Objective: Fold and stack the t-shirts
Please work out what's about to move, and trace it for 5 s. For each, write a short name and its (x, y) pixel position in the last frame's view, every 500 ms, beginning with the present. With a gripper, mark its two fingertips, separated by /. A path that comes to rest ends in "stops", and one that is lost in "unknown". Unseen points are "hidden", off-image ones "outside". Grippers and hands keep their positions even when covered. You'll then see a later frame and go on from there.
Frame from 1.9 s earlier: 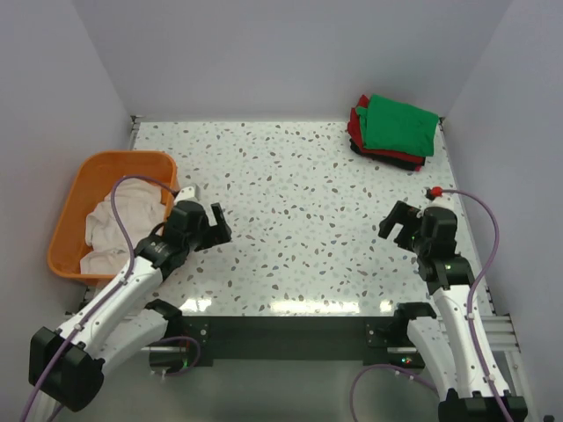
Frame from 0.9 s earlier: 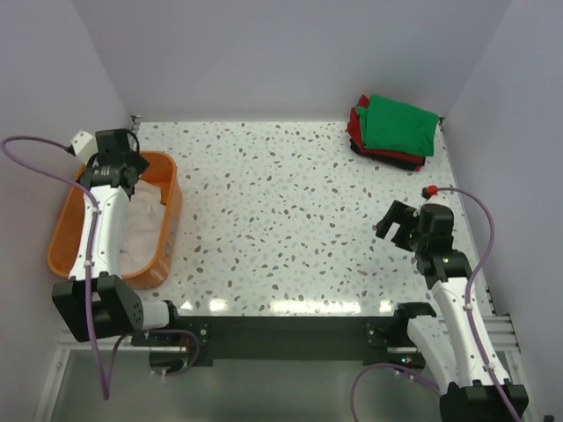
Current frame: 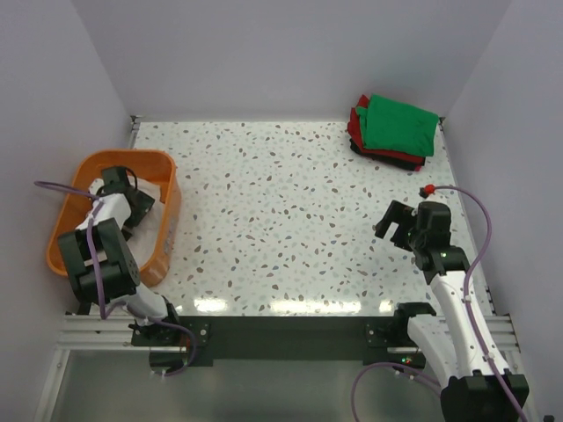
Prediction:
white t-shirt: (121, 227) (121, 223) (124, 181) (175, 126) (283, 161) (316, 208) (313, 219) (313, 219) (313, 219) (311, 218) (310, 215)
robot's left gripper: (130, 234)/(147, 210) (139, 215)/(139, 215) (111, 162)/(112, 162) (139, 79)/(140, 79) (286, 128)/(287, 128) (288, 181)/(316, 185) (240, 216)/(270, 217) (246, 230)/(275, 232) (280, 210)/(289, 211) (282, 204)/(282, 204) (273, 195)/(273, 195)
robot's right gripper: (377, 226)/(405, 237) (378, 226)/(406, 237) (378, 226)/(406, 237) (379, 225)/(407, 236) (386, 225)/(415, 238) (387, 225)/(416, 238) (382, 227)/(411, 240) (352, 238)/(379, 244) (328, 251)/(349, 255) (323, 251)/(340, 255) (343, 244)/(343, 244)

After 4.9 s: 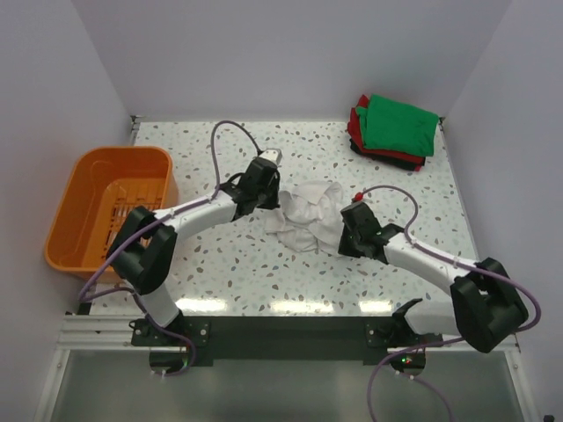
white t-shirt: (311, 218) (306, 188) (307, 176) (310, 194) (293, 222) (271, 246) (271, 246) (272, 246) (275, 243) stops
robot's left gripper: (276, 199)/(276, 199) (246, 158)/(246, 158) (196, 106)/(196, 106) (184, 99)/(184, 99) (219, 141)/(248, 138) (214, 158)/(245, 155) (212, 199)/(241, 196) (212, 202)/(240, 198) (214, 187)/(240, 181) (196, 144)/(218, 133) (208, 146)/(234, 137)
robot's right gripper: (340, 249)/(340, 249) (373, 186)/(373, 186) (422, 144)/(422, 144) (466, 136)/(466, 136) (370, 137)/(372, 137) (345, 161)/(376, 162) (325, 226)/(355, 226) (330, 232)/(359, 234) (337, 229)/(365, 231) (342, 227)/(371, 230) (342, 211)/(371, 213)

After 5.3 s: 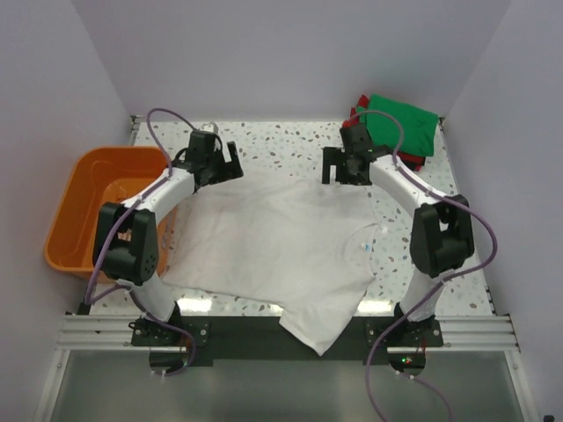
white t-shirt: (277, 242) (277, 241) (278, 239) (278, 239) (278, 238) (282, 224) (283, 218) stops
robot's left gripper: (215, 178)/(242, 172) (213, 196)/(238, 189) (212, 195)/(237, 188) (211, 193)/(237, 186) (212, 191)/(237, 184) (213, 179)/(238, 171) (211, 172)/(236, 163) (202, 179)/(229, 168) (187, 260)/(213, 245) (185, 271)/(208, 254) (185, 265)/(198, 255)
robot's right gripper: (326, 182)/(354, 183) (309, 183)/(335, 183) (305, 146)/(330, 147) (330, 163)/(359, 163) (327, 183)/(353, 180) (321, 159)/(345, 155) (318, 156)/(341, 151) (299, 149)/(328, 142) (315, 217)/(343, 213) stops

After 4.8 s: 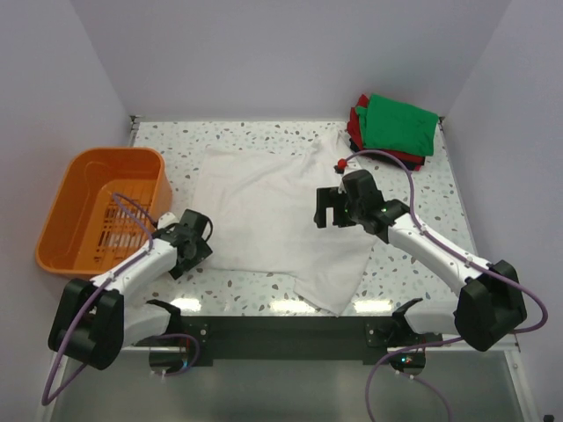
white t-shirt: (283, 218) (283, 218) (283, 218) (284, 218) (287, 219) (289, 218) (290, 213) (289, 208) (289, 205) stops
robot's left gripper: (181, 271)/(201, 256) (186, 264)/(197, 255) (192, 260)/(193, 259) (195, 259)/(195, 259) (201, 263)/(201, 263) (204, 265)/(204, 265) (209, 244)/(209, 244) (209, 230)/(209, 230) (208, 223)/(208, 223) (198, 224)/(219, 209) (211, 210)/(236, 194)
robot's right gripper: (315, 219)/(343, 215) (320, 229)/(348, 225) (311, 292)/(336, 277) (324, 309)/(330, 304) (350, 304)/(350, 304) (349, 292)/(349, 292) (350, 262)/(351, 262) (351, 237)/(352, 237) (349, 213)/(349, 213) (340, 203)/(351, 200) (334, 204)/(364, 199)

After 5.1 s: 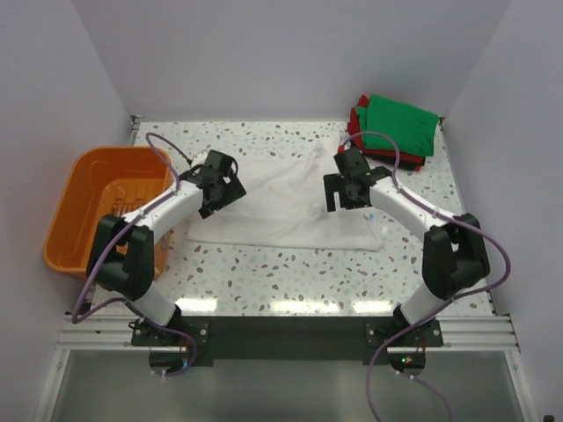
white t-shirt: (289, 202) (289, 202) (293, 220) (294, 230) stops
robot's left gripper: (214, 211)/(239, 196) (215, 231)/(240, 218) (217, 250)/(243, 236) (217, 267)/(243, 253) (204, 206)/(231, 190) (204, 183)/(228, 173) (209, 189)/(225, 182) (212, 184)/(219, 182) (215, 185)/(215, 185) stops
robot's right gripper: (334, 208)/(364, 204) (334, 235)/(362, 233) (345, 258)/(374, 261) (356, 270)/(386, 277) (348, 212)/(380, 216) (341, 202)/(373, 203) (340, 206)/(370, 206) (336, 188)/(366, 189) (324, 161)/(350, 163) (319, 160)/(342, 163) (337, 168)/(338, 168)

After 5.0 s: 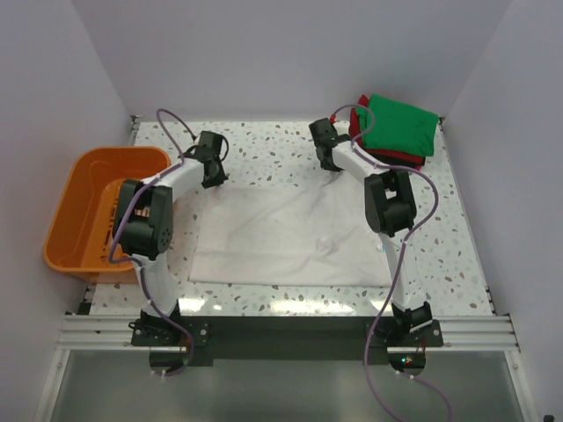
white t-shirt: (294, 234) (294, 234) (294, 237) (293, 243) (292, 247) (292, 249) (292, 251) (292, 250) (289, 248) (286, 237) (291, 225)
robot's left gripper: (217, 183)/(217, 183) (218, 183)/(218, 183) (217, 188)/(217, 188) (215, 198)/(215, 198) (213, 204)/(213, 204) (211, 213)/(211, 213) (200, 224)/(227, 217) (214, 206)/(243, 200) (213, 232)/(241, 226) (207, 249)/(233, 237) (242, 267)/(266, 251)
robot's right gripper: (338, 168)/(338, 168) (344, 164)/(344, 164) (349, 185)/(349, 185) (354, 197)/(354, 197) (358, 221)/(358, 221) (355, 242)/(355, 242) (333, 256)/(364, 260) (322, 228)/(353, 232) (332, 249)/(361, 254) (298, 202)/(324, 198) (293, 176)/(316, 170)

